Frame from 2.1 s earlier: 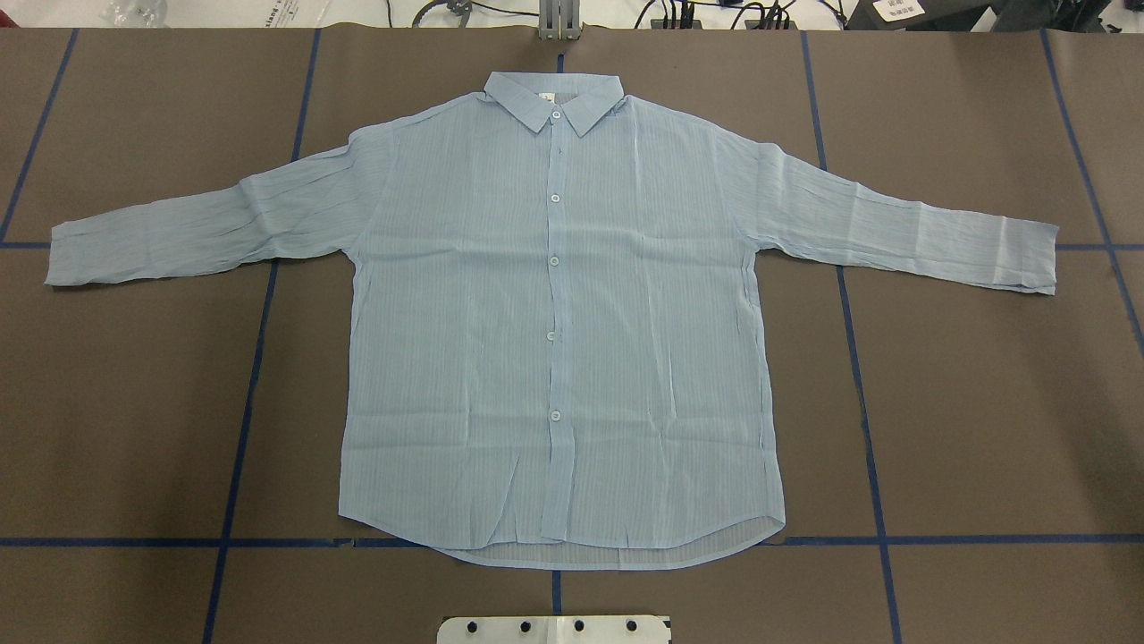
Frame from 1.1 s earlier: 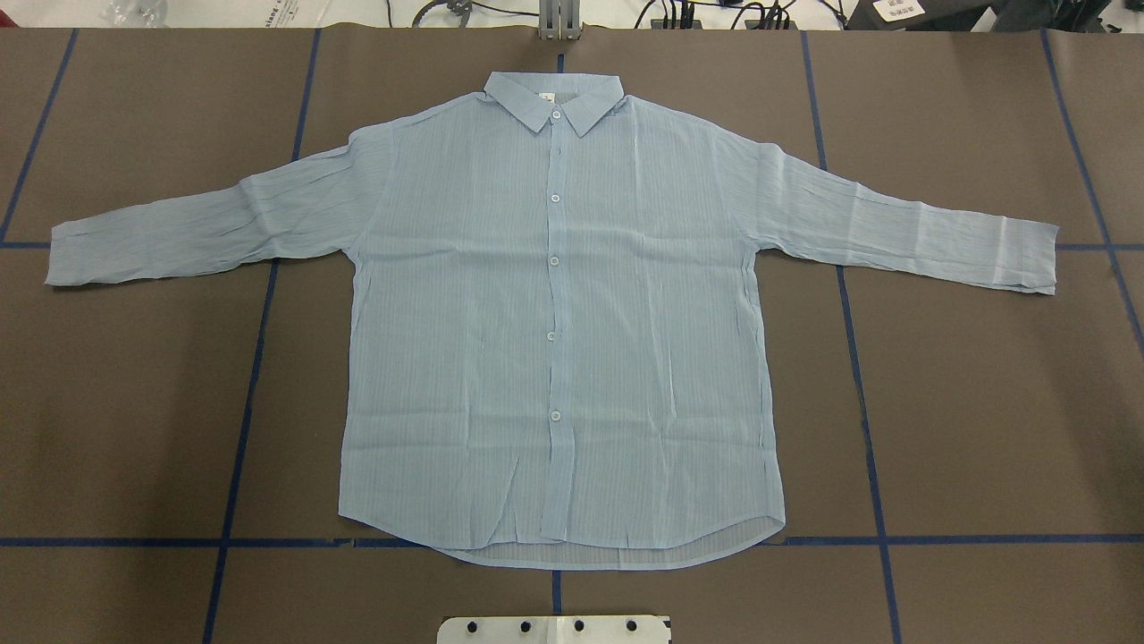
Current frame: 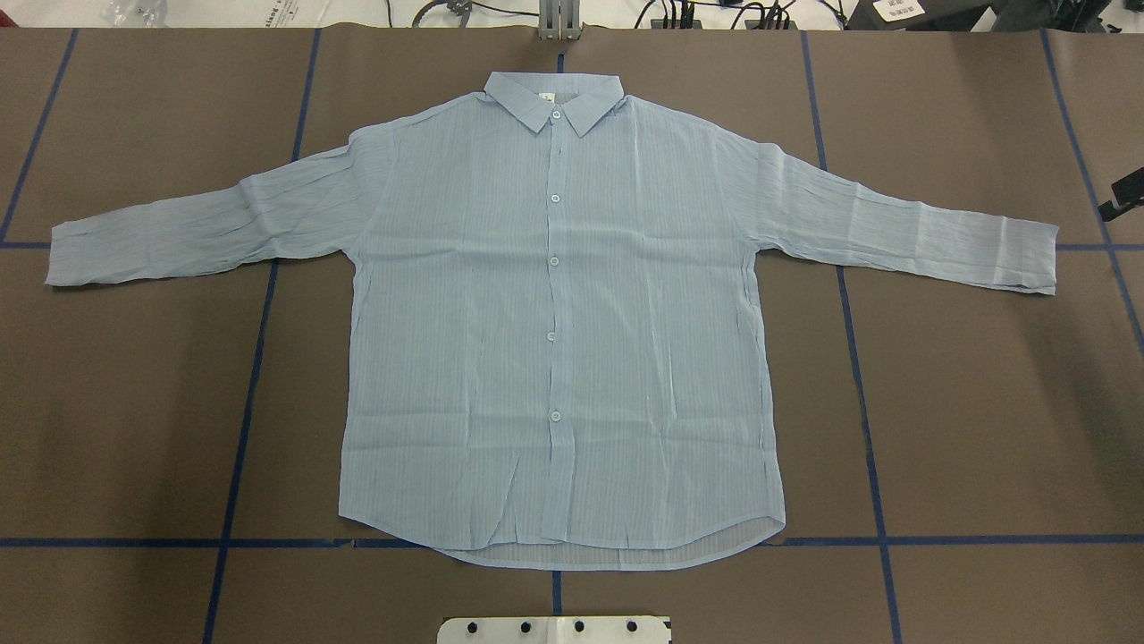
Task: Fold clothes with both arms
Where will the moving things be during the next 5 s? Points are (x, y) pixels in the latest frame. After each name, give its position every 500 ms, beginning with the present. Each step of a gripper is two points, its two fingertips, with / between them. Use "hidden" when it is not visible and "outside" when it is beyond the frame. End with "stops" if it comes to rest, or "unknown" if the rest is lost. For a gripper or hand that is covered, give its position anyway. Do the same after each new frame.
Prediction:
light blue button-up shirt: (556, 315) (556, 315) (556, 315) (556, 315) (556, 315) (556, 315) (556, 315) (556, 315) (548, 315) (534, 316) (521, 318)
robot's right gripper: (1103, 215)/outside (1043, 208)/(1096, 202) (1040, 220)/(1087, 213) (1034, 232)/(1076, 225) (1027, 237)/(1064, 230) (1029, 238)/(1062, 232) (1037, 234)/(1058, 230) (1048, 220)/(1048, 220) (969, 191)/(969, 191) (776, 183)/(776, 183) (612, 152)/(612, 152)

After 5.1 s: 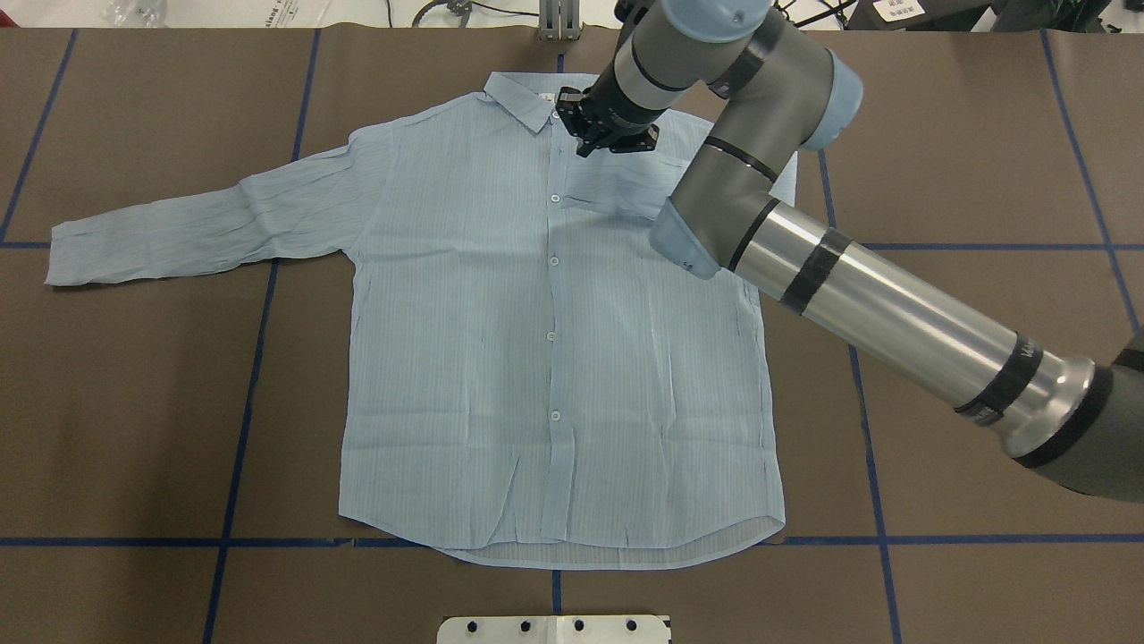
robot's left gripper: outside outside outside outside outside outside outside outside/(30, 219) (25, 225)/(68, 225) (37, 226)/(73, 227) (40, 225)/(76, 226)
robot's right gripper: (584, 152)/(584, 152) (497, 170)/(497, 170) (476, 168)/(476, 168) (454, 166)/(454, 166) (436, 153)/(436, 153) (414, 130)/(437, 143) (413, 124)/(474, 162) (557, 159)/(614, 194) (700, 169)/(760, 197) (740, 175)/(801, 203) (744, 175)/(805, 203)

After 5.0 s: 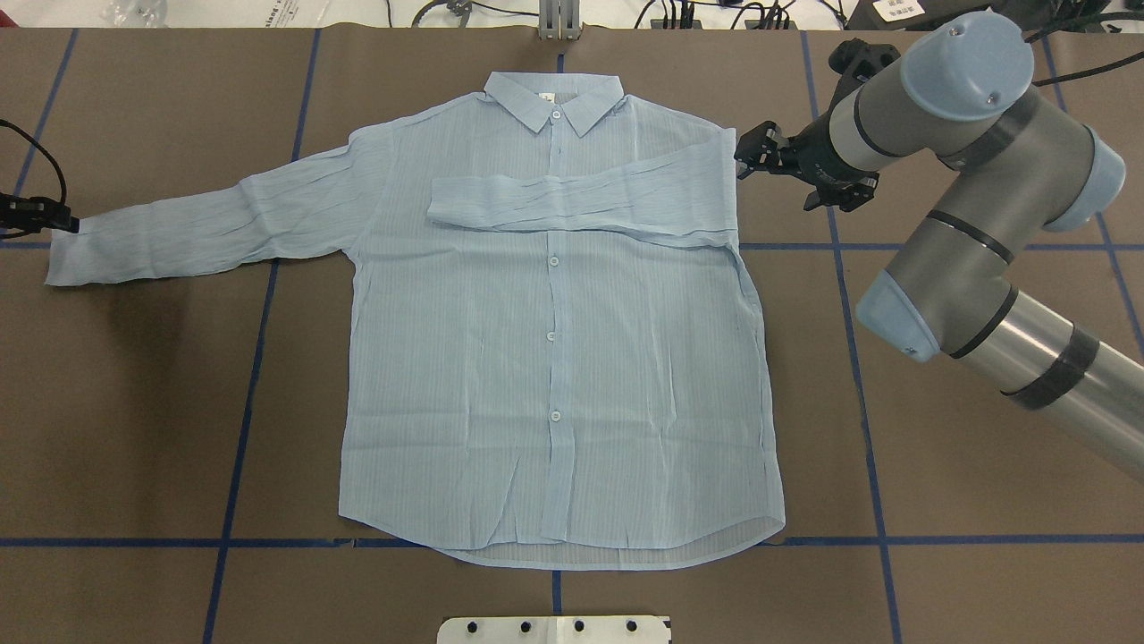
light blue button-up shirt: (511, 320) (511, 320) (512, 320) (519, 321) (529, 322) (552, 326) stops
robot's left gripper: (39, 225)/(75, 226) (51, 232)/(86, 233) (57, 235)/(82, 236) (93, 218)/(94, 218) (217, 196)/(218, 196) (444, 204)/(445, 203) (559, 185)/(559, 185) (600, 173)/(600, 172) (607, 185)/(629, 166) (598, 198)/(650, 149) (490, 249)/(545, 208)
robot's right gripper: (743, 174)/(804, 203) (751, 178)/(812, 207) (751, 179)/(812, 207) (753, 178)/(814, 207) (810, 194)/(873, 218) (933, 210)/(1001, 220) (980, 223)/(1051, 227) (984, 225)/(1055, 230) (987, 228)/(1058, 233) (956, 246)/(1022, 258) (867, 325)/(928, 349)

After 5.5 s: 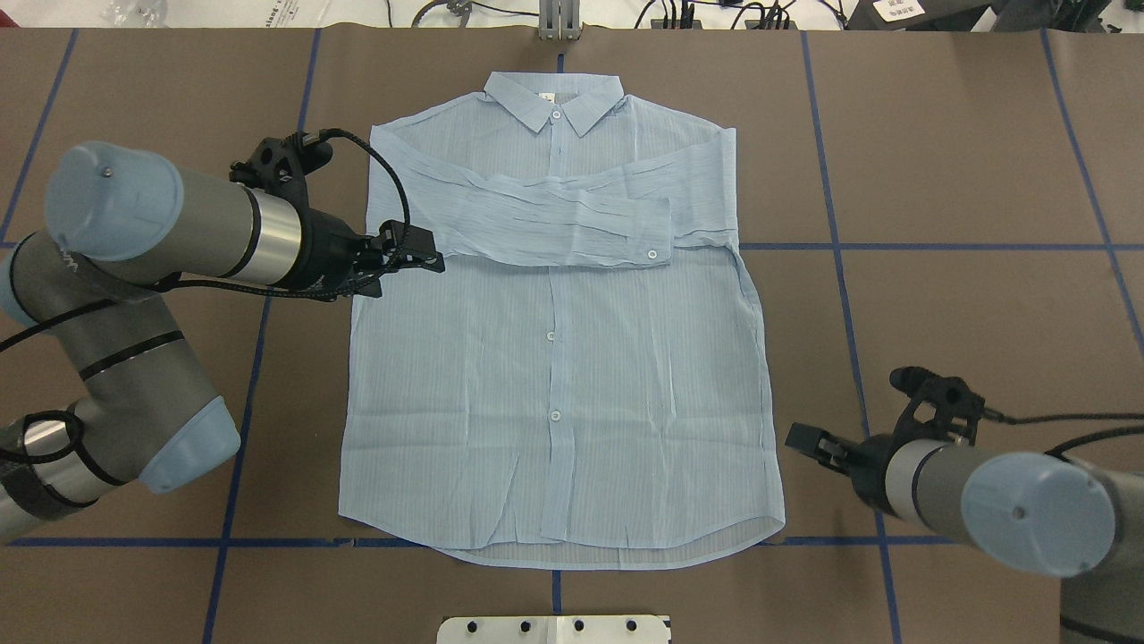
robot's left gripper: (384, 287)/(441, 264) (361, 295)/(420, 275) (356, 300)/(415, 279) (355, 298)/(414, 277) (355, 298)/(414, 277) (356, 298)/(415, 277) (355, 298)/(414, 277) (354, 368)/(412, 346) (340, 488)/(405, 465) (335, 527)/(397, 505) (330, 526)/(384, 508)
robot's right gripper: (796, 440)/(860, 470) (775, 522)/(837, 558) (764, 532)/(823, 566) (766, 522)/(821, 553) (757, 509)/(807, 539) (750, 502)/(794, 529) (777, 509)/(777, 509) stops

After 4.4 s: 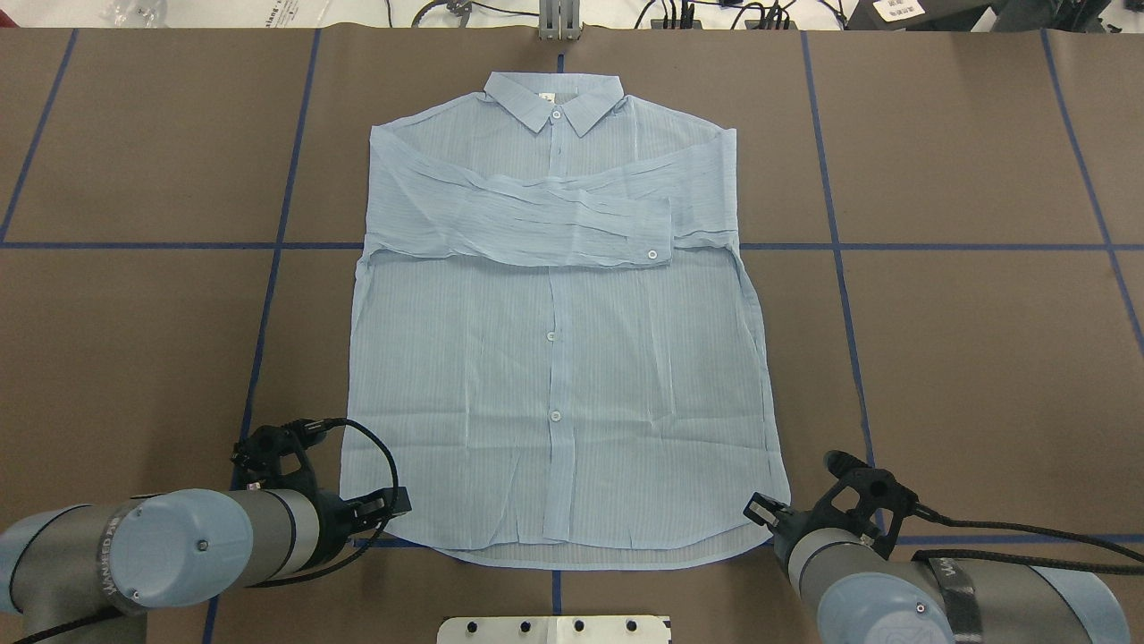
light blue button-up shirt: (560, 327) (560, 327) (560, 327) (560, 327) (559, 328) (559, 338) (560, 351) (555, 317) (554, 285) (557, 253) (555, 236)
robot's left gripper: (335, 527)/(399, 504) (331, 527)/(386, 507) (330, 524)/(375, 509) (347, 511)/(358, 507) (346, 508)/(346, 507) (327, 524)/(328, 524) (327, 543)/(327, 543) (330, 432)/(331, 432) (333, 271)/(333, 271) (332, 187)/(332, 187) (351, 151)/(351, 151)
robot's right gripper: (783, 512)/(783, 512) (782, 513)/(783, 513) (783, 512)/(783, 513) (784, 512)/(784, 512) (785, 511)/(785, 511) (789, 511)/(789, 511) (818, 522)/(818, 522) (801, 428)/(801, 428) (792, 302)/(792, 302) (804, 229)/(804, 229) (773, 185)/(773, 186)

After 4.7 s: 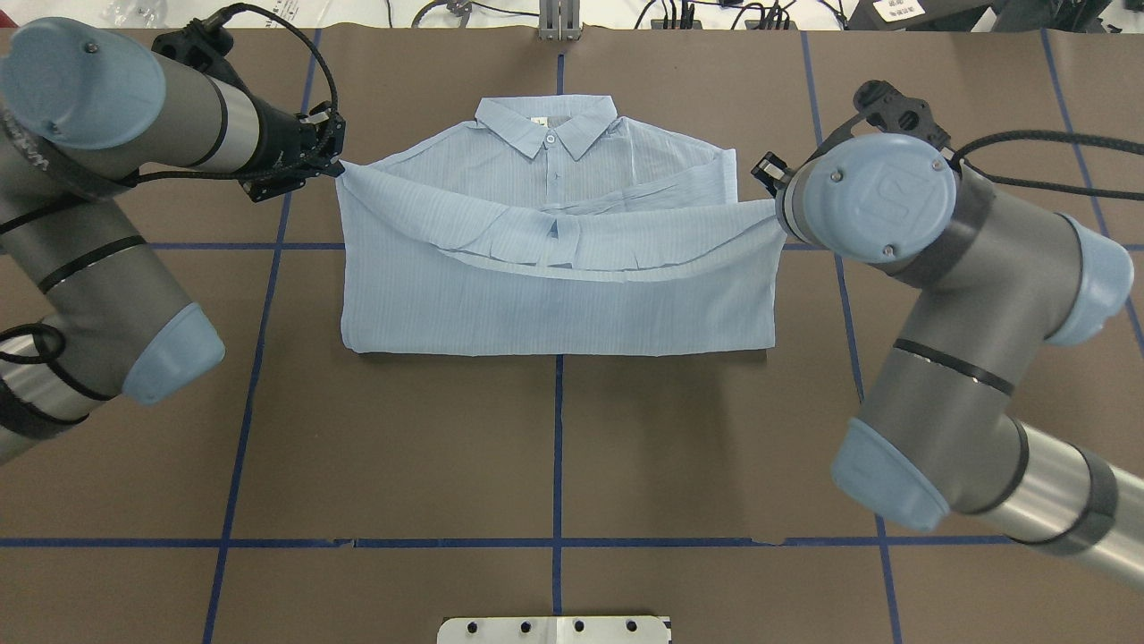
light blue button-up shirt: (558, 241) (554, 233) (551, 225) (552, 224) (552, 224) (552, 224) (552, 224) (551, 224) (565, 245) (600, 298) (640, 361)
robot's left gripper: (337, 169)/(337, 168) (356, 145)/(357, 145) (354, 135)/(355, 134) (338, 136)/(356, 123) (329, 136)/(359, 114) (312, 142)/(342, 120) (304, 144)/(334, 122) (296, 148)/(326, 126) (298, 146)/(328, 124) (320, 159)/(350, 136) (367, 262)/(397, 235)
robot's right gripper: (793, 207)/(793, 207) (756, 178)/(757, 178) (746, 165)/(747, 165) (730, 143)/(746, 155) (718, 118)/(766, 158) (737, 233)/(782, 278) (734, 277)/(777, 321) (736, 295)/(754, 315) (749, 330)/(749, 330) (796, 540)/(796, 541) outside

